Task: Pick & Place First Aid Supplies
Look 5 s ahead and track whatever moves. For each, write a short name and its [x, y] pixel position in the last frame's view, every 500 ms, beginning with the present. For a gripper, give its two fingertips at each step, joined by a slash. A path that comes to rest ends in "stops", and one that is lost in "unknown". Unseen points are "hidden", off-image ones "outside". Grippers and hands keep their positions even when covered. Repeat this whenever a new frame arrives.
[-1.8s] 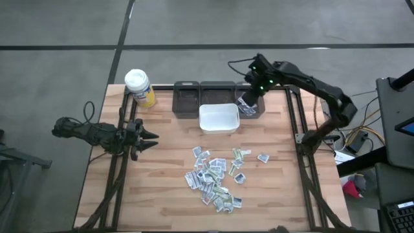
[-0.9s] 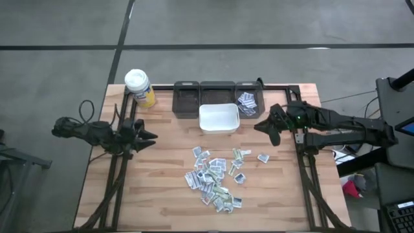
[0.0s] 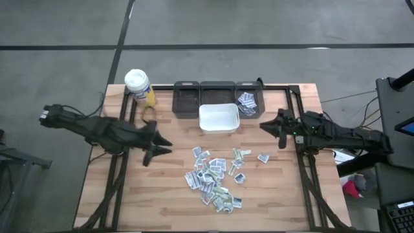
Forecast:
robot's left gripper: [173, 144]/[173, 151] [183, 157]/[184, 163] [186, 163]/[188, 168] [186, 164]/[189, 170] [189, 165]/[192, 171] [191, 165]/[194, 171] [193, 167]/[195, 173] [193, 168]/[195, 174] [194, 169]/[195, 175] [193, 169]/[194, 172] [190, 170]/[190, 170]

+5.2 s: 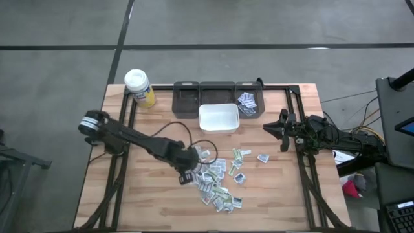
blue and white first aid packet: [193, 170] [200, 148] [213, 145] [229, 134] [245, 124] [242, 124] [240, 124] [240, 124] [241, 121] [244, 111] [246, 101]
robot's left gripper: [191, 167]/[191, 167] [198, 140]/[198, 140] [208, 135]/[208, 135] [223, 117]/[223, 117] [237, 115]/[237, 115] [234, 116]/[234, 116] [233, 116]/[233, 116] [233, 116]/[233, 116] [233, 116]/[233, 116] [210, 102]/[213, 105] [196, 118]/[199, 122]
robot's right gripper: [262, 128]/[262, 126] [262, 128]/[262, 126] [262, 128]/[263, 126] [270, 119]/[269, 117] [260, 122]/[260, 120] [252, 125]/[253, 119] [242, 127]/[244, 118] [238, 127]/[239, 121] [239, 122]/[239, 122] [247, 105]/[247, 105] [251, 100]/[251, 100]

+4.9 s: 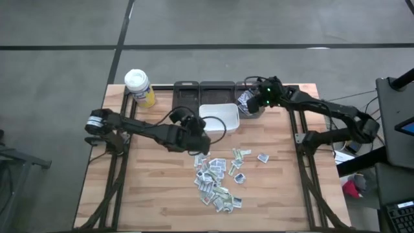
robot's left gripper: [197, 116]/[200, 120] [192, 123]/[195, 126] [185, 123]/[189, 126] [184, 123]/[187, 127] [184, 125]/[188, 129] [189, 135]/[191, 139] [196, 147]/[198, 151] [201, 177]/[201, 182] [201, 181]/[200, 186] [203, 181]/[203, 187] [204, 189]/[203, 194]
robot's right gripper: [251, 99]/[251, 99] [249, 95]/[249, 95] [248, 98]/[248, 98] [248, 102]/[249, 100] [253, 97]/[257, 94] [263, 109]/[265, 106] [266, 121]/[267, 119] [263, 123]/[264, 121] [263, 123]/[264, 121] [259, 125]/[260, 122] [258, 126]/[259, 124]

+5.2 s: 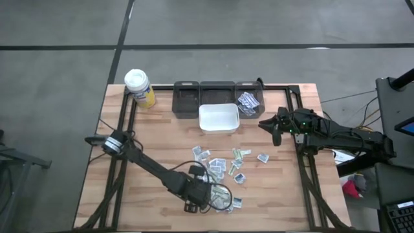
robot's left gripper: [203, 190]/[202, 195] [203, 189]/[202, 194] [203, 188]/[203, 193] [204, 188]/[204, 193] [204, 188]/[204, 193] [205, 186]/[205, 189] [205, 186]/[205, 186] [207, 190]/[207, 190] [216, 171]/[216, 171] [227, 161]/[227, 161] [219, 157]/[219, 158]
robot's right gripper: [258, 126]/[259, 123] [258, 126]/[259, 123] [258, 125]/[259, 123] [258, 126]/[259, 123] [258, 125]/[259, 123] [258, 125]/[259, 123] [258, 125]/[258, 123] [258, 125]/[259, 123] [257, 129]/[257, 127] [258, 135]/[258, 132] [258, 136]/[257, 131]

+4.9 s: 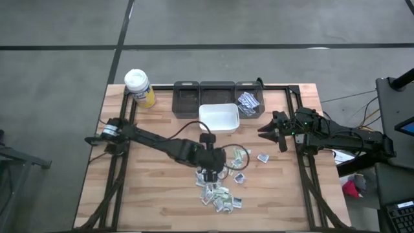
robot's left gripper: [220, 157]/[220, 157] [220, 158]/[221, 165] [223, 160]/[220, 166] [226, 161]/[223, 167] [226, 163]/[222, 168] [223, 163]/[220, 168] [222, 164]/[219, 169] [223, 165]/[221, 167] [223, 165]/[222, 166] [222, 165]/[222, 165] [228, 161]/[228, 161]

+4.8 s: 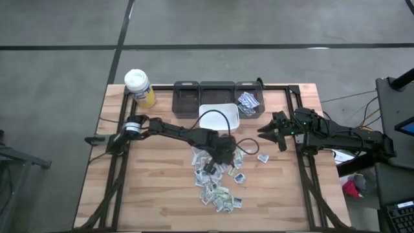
small square wipe packet: [224, 163] [230, 153] [240, 138] [244, 132] [246, 129] [246, 129] [245, 129] [242, 128] stops
robot's left gripper: [227, 162]/[227, 162] [231, 150]/[231, 150] [241, 130]/[241, 130] [243, 122]/[243, 122] [244, 121]/[244, 121] [244, 121]/[244, 121] [244, 120]/[244, 120] [237, 110]/[237, 110] [239, 118]/[239, 118] stops
robot's right gripper: [258, 136]/[257, 132] [260, 142]/[259, 139] [260, 144]/[260, 141] [252, 131]/[253, 129] [245, 130]/[247, 128] [244, 128]/[245, 127] [244, 128]/[244, 128] [246, 127]/[246, 127] [248, 129]/[248, 129] [248, 131]/[247, 129] [240, 127]/[240, 125]

